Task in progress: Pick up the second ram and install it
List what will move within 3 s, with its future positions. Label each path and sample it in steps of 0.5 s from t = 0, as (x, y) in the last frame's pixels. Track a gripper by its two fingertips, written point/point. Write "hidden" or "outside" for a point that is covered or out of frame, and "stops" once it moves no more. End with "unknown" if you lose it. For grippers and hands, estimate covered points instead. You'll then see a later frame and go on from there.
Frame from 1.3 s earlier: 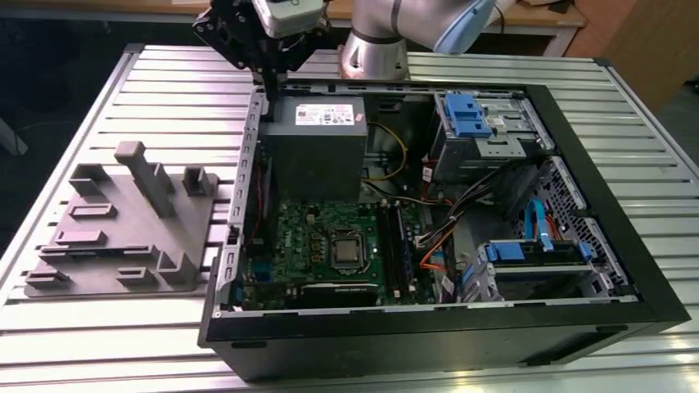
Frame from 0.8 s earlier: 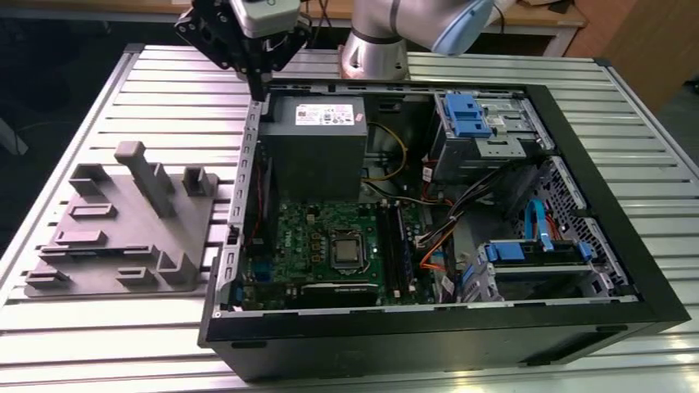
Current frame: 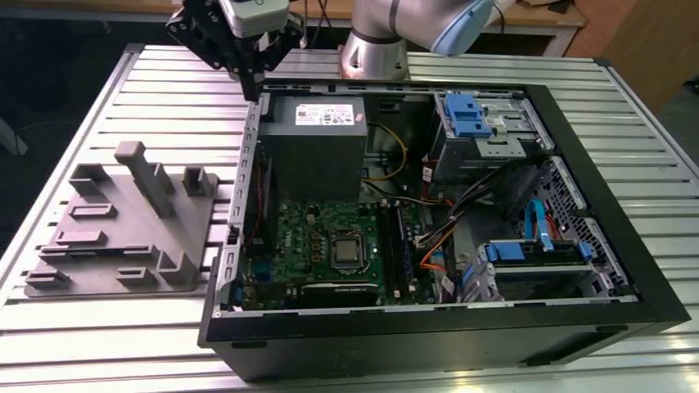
gripper: (256, 107)/(256, 107) (254, 107)/(254, 107) (247, 107)/(246, 107) (241, 107)/(241, 107) (232, 108)/(232, 108) (223, 108)/(223, 108) (215, 110)/(215, 110)

